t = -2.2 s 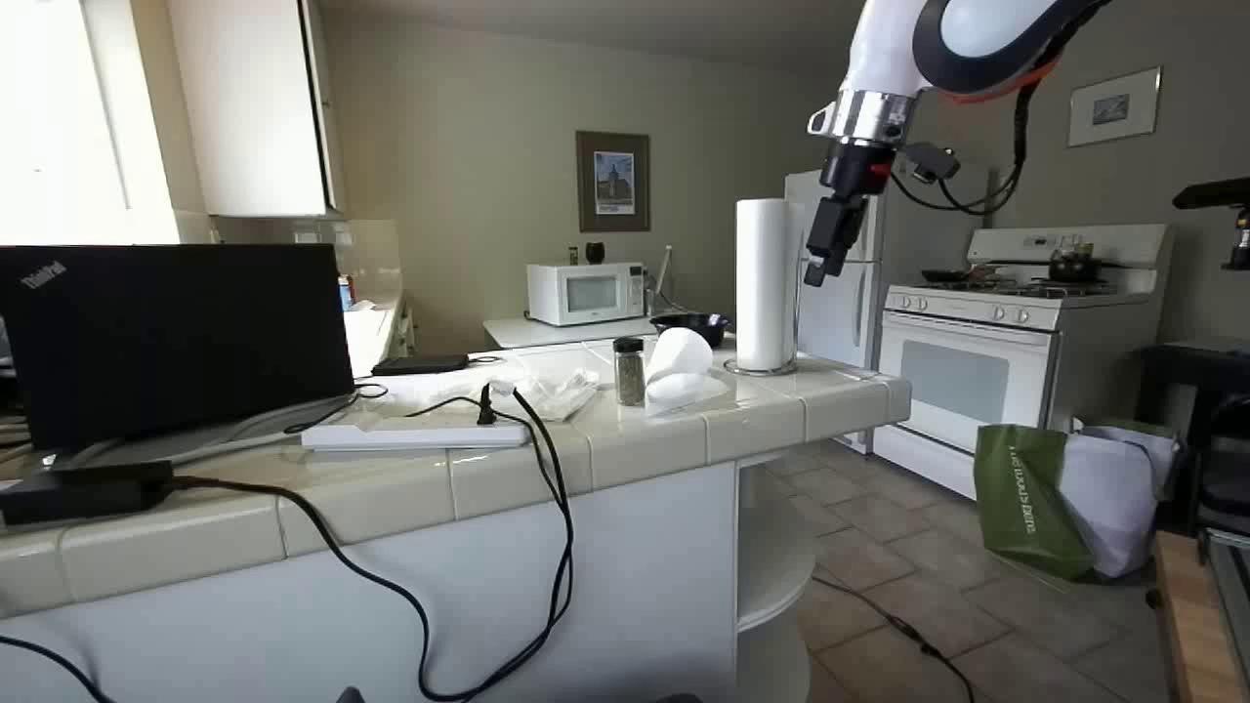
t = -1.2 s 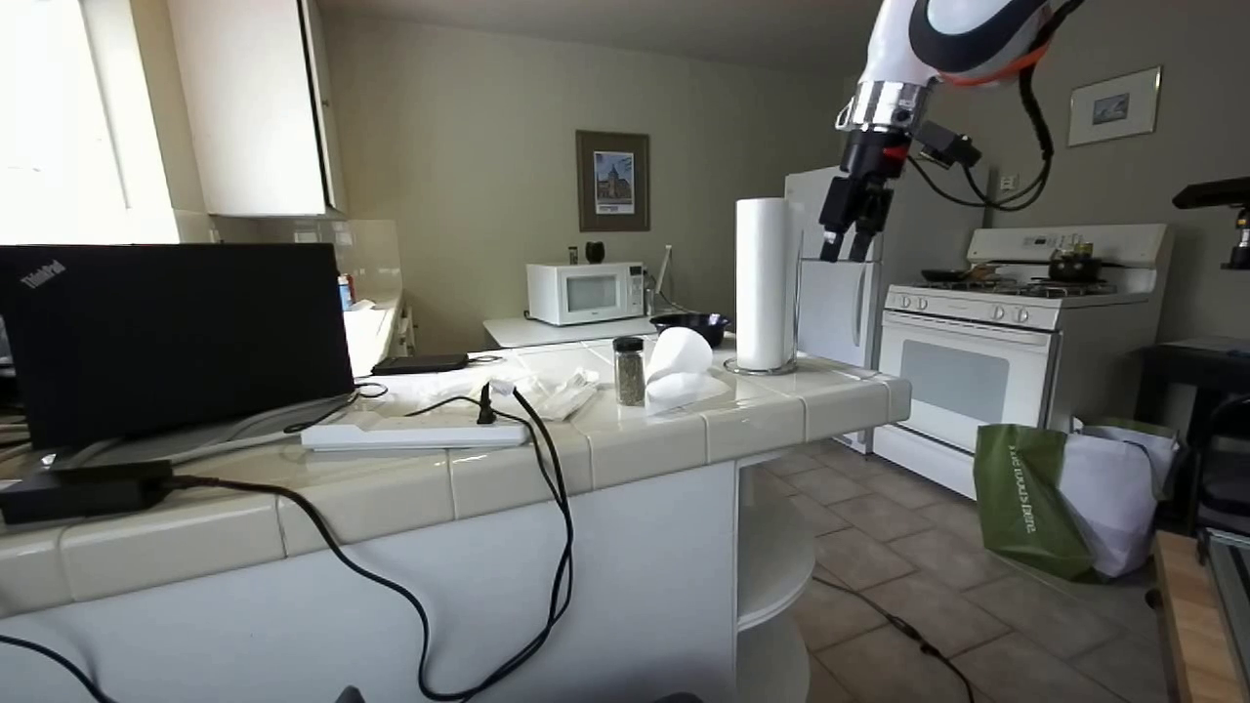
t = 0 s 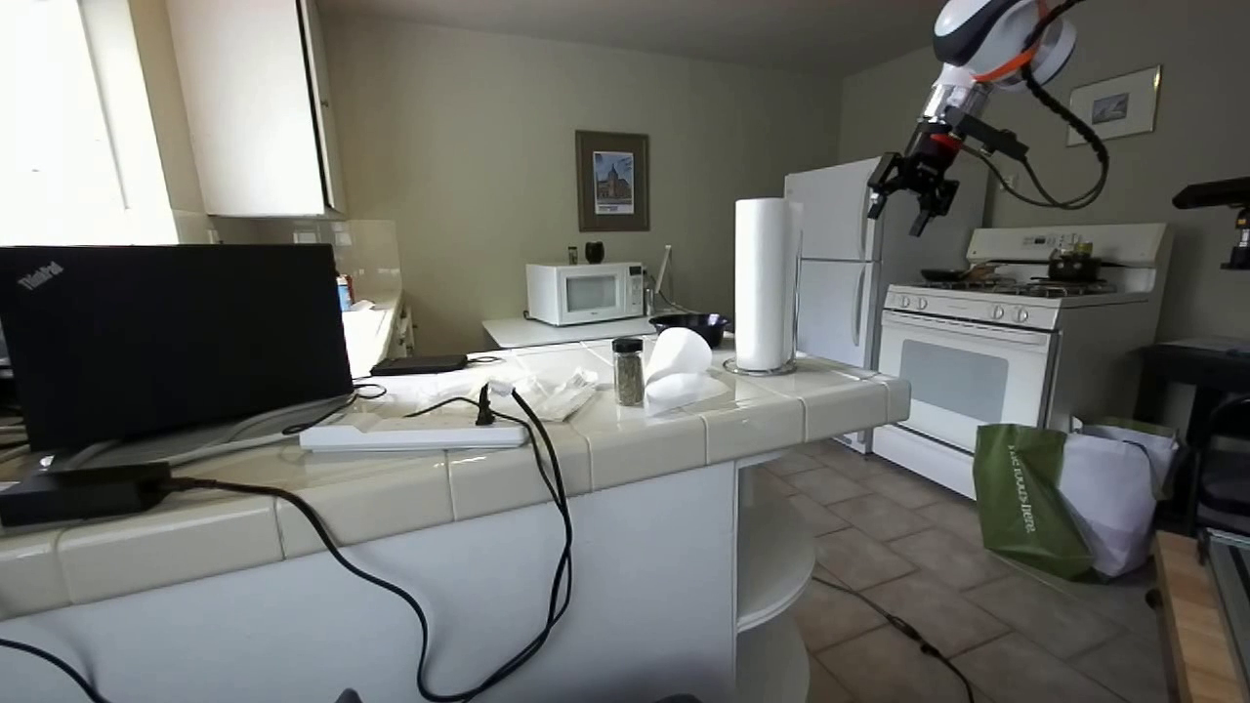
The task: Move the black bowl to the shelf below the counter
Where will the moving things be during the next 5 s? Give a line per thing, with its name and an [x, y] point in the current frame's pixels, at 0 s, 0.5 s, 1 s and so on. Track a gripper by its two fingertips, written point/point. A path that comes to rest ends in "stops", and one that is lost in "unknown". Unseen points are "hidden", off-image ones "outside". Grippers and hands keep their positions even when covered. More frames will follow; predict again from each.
gripper: [912, 237]/[874, 222] [844, 258]/[807, 244] [812, 272]/[775, 259] [813, 268]/[776, 256] [784, 278]/[746, 264] [770, 312]/[732, 301] [773, 315]/[735, 305] [765, 316]/[730, 304] [752, 326]/[718, 311] [744, 334]/[711, 318] [734, 335]/[720, 329]

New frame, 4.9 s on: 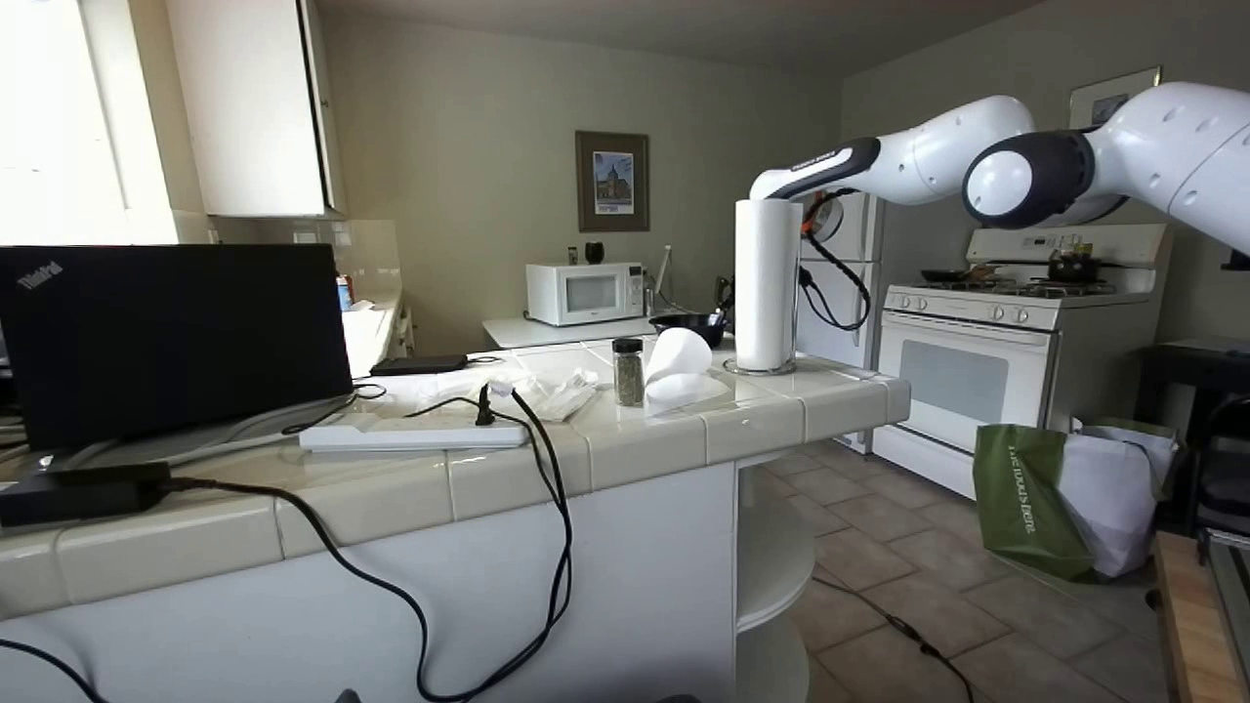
black bowl: [689, 332] [701, 330] [738, 327] [793, 330] [844, 367] [875, 413] [872, 414] [852, 434] [831, 457] [809, 480] [789, 499]
gripper: [735, 336]/[718, 329] [740, 326]/[736, 325] [776, 312]/[771, 311] [832, 315]/[827, 314] [875, 350]/[870, 349] [912, 390]/[908, 389] [909, 387]/[904, 386] [895, 418]/[892, 417] [885, 448]/[883, 447] [839, 464]/[837, 462] [820, 482]/[818, 479]

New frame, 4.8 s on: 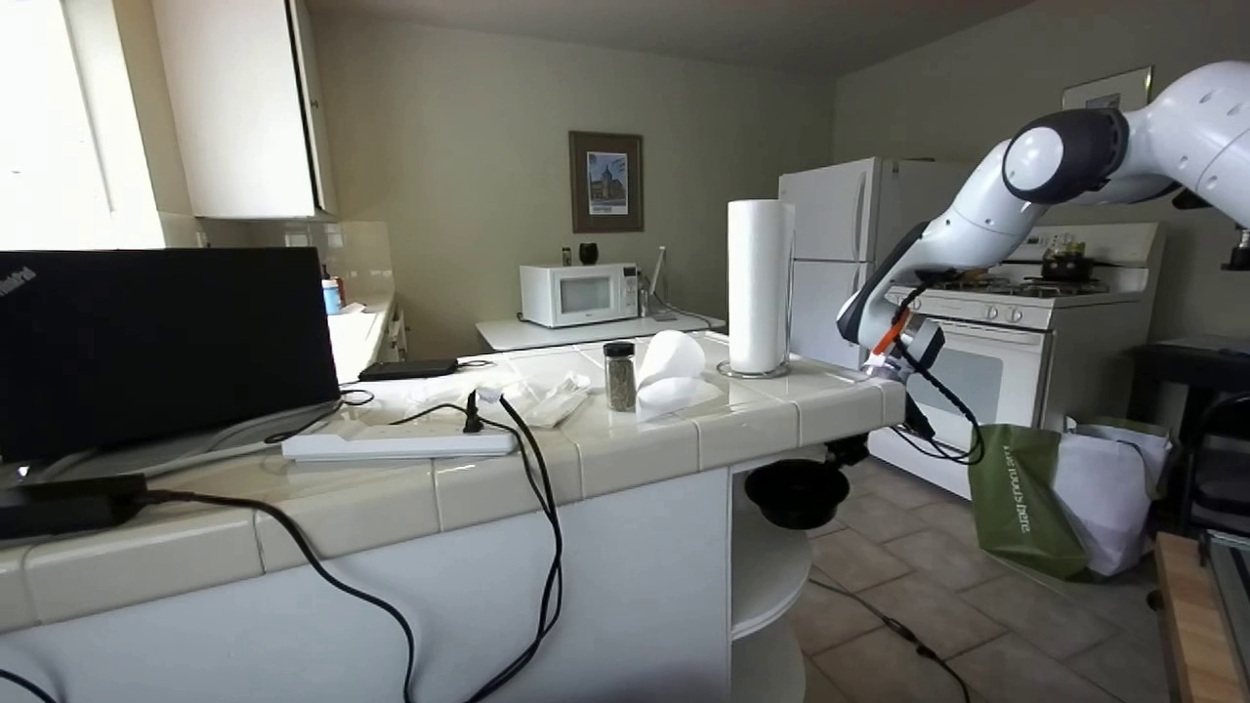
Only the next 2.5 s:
black bowl: [797, 492] [777, 509] [766, 525] stops
gripper: [829, 476]/[826, 474] [805, 492]/[803, 489] [795, 508]/[789, 502] [821, 494]/[805, 472] [888, 436]/[863, 412] [888, 370]/[854, 356]

